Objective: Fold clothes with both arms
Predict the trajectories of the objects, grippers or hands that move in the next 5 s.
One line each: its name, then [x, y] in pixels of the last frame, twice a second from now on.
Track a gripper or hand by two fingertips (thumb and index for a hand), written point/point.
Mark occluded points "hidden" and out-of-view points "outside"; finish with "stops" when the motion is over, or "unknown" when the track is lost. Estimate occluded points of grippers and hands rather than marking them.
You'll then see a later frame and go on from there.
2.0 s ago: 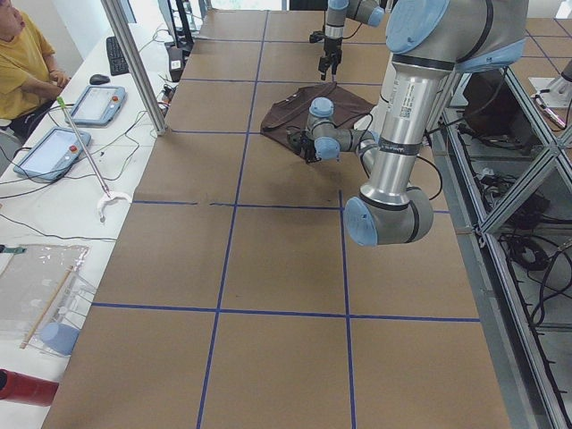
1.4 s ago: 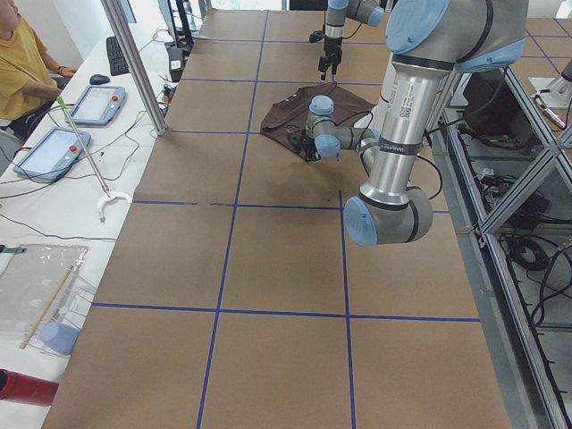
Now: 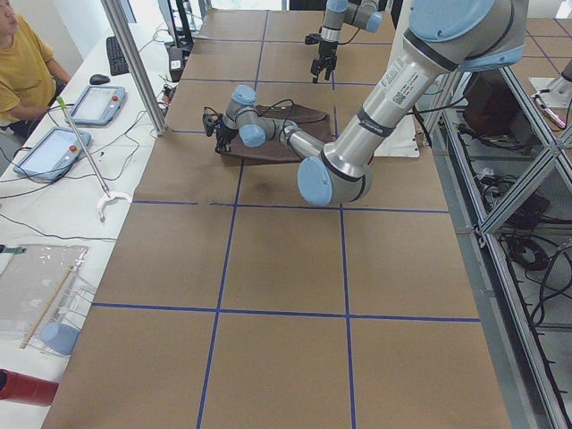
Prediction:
robot's left gripper: [214, 151]/[214, 151] [210, 152]/[209, 144] [216, 150]/[214, 140] [225, 147]/[223, 138] [233, 148]/[231, 138] [234, 147]/[232, 137] [234, 147]/[232, 137] [234, 146]/[232, 136] [235, 144]/[233, 134] [239, 146]/[237, 136] [240, 147]/[238, 136]
robot's right gripper: [315, 84]/[326, 81] [308, 87]/[321, 85] [300, 91]/[311, 90] [294, 103]/[305, 102] [306, 117]/[312, 110] [319, 123]/[320, 111] [320, 122]/[320, 110] [322, 108]/[321, 96] [320, 106]/[318, 94] [317, 116]/[315, 104] [318, 121]/[316, 108]

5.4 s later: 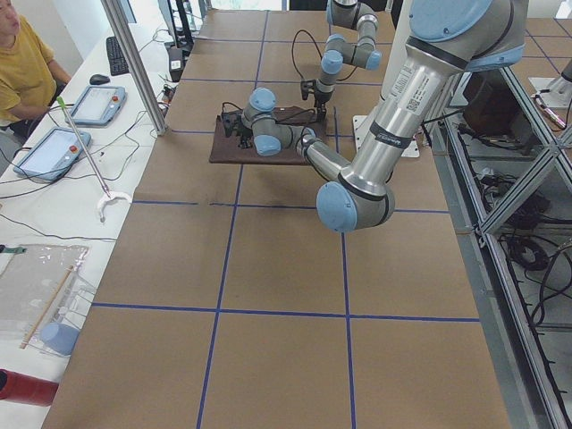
hand on the left: [49, 108]/[54, 111] [49, 108]/[54, 111] [49, 108]/[54, 111] [49, 108]/[54, 111] [49, 108]/[54, 111] [49, 108]/[54, 111] [49, 107]/[54, 110] [49, 107]/[54, 110] [50, 105]/[55, 108] [56, 94]/[61, 96] [62, 83]/[67, 84]
robot's right gripper: [319, 121]/[316, 107] [320, 109]/[317, 96] [318, 103]/[315, 90] [309, 109]/[308, 96] [309, 117]/[315, 109] [311, 118]/[318, 112] [312, 118]/[319, 112] [314, 119]/[321, 113] [315, 119]/[321, 114] [317, 119]/[322, 116] [321, 118]/[321, 117]

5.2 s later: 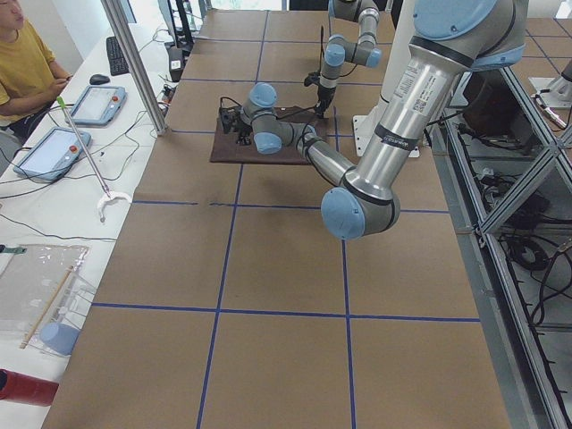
hand on the left: [63, 80]/[69, 80] [77, 78]/[83, 79] [90, 77]/[98, 77] [97, 77]/[105, 76] [97, 78]/[105, 77] [88, 64]/[97, 64] [78, 46]/[86, 49] [51, 22]/[49, 19] [44, 16]/[40, 13] stops
robot's left gripper: [238, 142]/[235, 132] [238, 142]/[236, 131] [247, 142]/[244, 131] [290, 154]/[284, 143] [320, 161]/[313, 151] [327, 163]/[320, 155] [329, 163]/[325, 156] [328, 153]/[328, 153] [338, 128]/[337, 127] [331, 118]/[331, 117] [301, 118]/[300, 118]
robot's right gripper: [320, 118]/[321, 117] [321, 115]/[321, 115] [322, 112]/[322, 112] [322, 112]/[323, 111] [322, 112]/[323, 111] [322, 111]/[323, 111] [323, 111]/[323, 111] [323, 110]/[323, 110] [327, 99]/[327, 98] [313, 88]/[314, 88] [285, 91]/[286, 91]

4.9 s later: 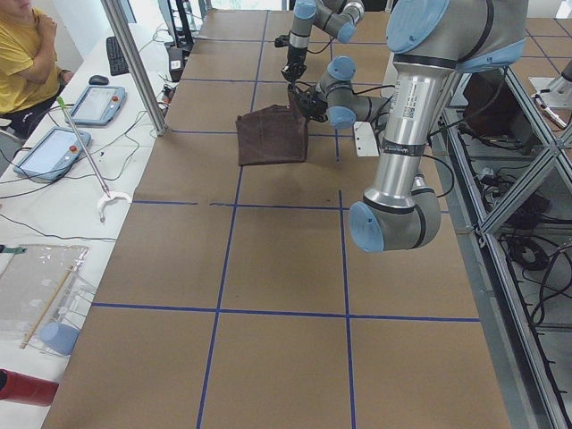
hand on the left: [45, 19]/[40, 15] [44, 18]/[39, 14] [55, 34]/[55, 29] [68, 51]/[72, 46] [81, 69]/[90, 64] [82, 72]/[91, 69] [85, 75]/[94, 72] [90, 78]/[99, 76] [94, 80]/[103, 79] stops
hand on the right: [66, 76]/[70, 81] [66, 76]/[70, 81] [68, 75]/[72, 79] [69, 73]/[75, 76] [71, 72]/[78, 73] [73, 71]/[83, 69] [73, 71]/[82, 70] [71, 72]/[79, 73] [70, 73]/[76, 75] stops
robot's left gripper: [308, 117]/[308, 117] [273, 129]/[273, 129] [226, 163]/[224, 156] [218, 163]/[214, 150] [216, 186]/[218, 172] [200, 231]/[209, 215] [187, 246]/[200, 229] [209, 264]/[223, 238] [236, 284]/[247, 255] [246, 295]/[256, 266] [253, 298]/[261, 267]
robot's right gripper: [291, 89]/[292, 89] [266, 100]/[266, 100] [231, 105]/[238, 103] [223, 92]/[236, 86] [235, 58]/[240, 50] [247, 29]/[247, 21] [256, 16]/[256, 8] [262, 13]/[262, 5] [270, 15]/[269, 6] [274, 18]/[274, 10] [275, 18]/[275, 10]

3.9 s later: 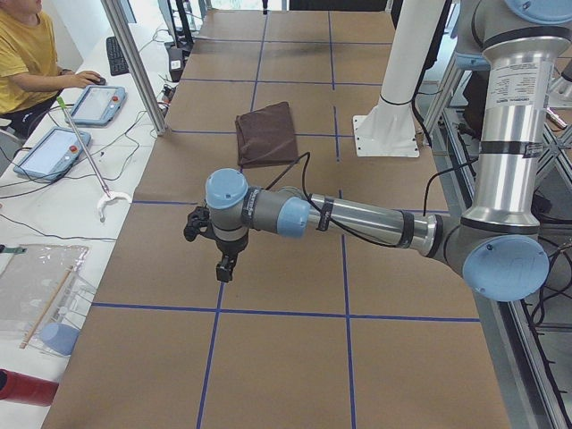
hand on the right: [71, 72]/[76, 75] [70, 74]/[75, 77] [69, 76]/[73, 78] [73, 74]/[77, 75] [95, 58]/[101, 55] [111, 46]/[118, 40] stops
robot's left gripper: [232, 281]/[244, 252] [244, 294]/[254, 264] [252, 297]/[260, 266] [256, 298]/[263, 268] [256, 296]/[263, 265] [256, 293]/[263, 263] [255, 288]/[263, 258] [254, 286]/[263, 256] [256, 286]/[264, 256] [262, 283]/[270, 253] [270, 276]/[278, 245]
robot's right gripper: [268, 14]/[267, 6] [274, 17]/[274, 9] [275, 18]/[274, 10] [276, 19]/[276, 11] [276, 19]/[276, 11] [276, 18]/[276, 10] [277, 17]/[276, 9] stops

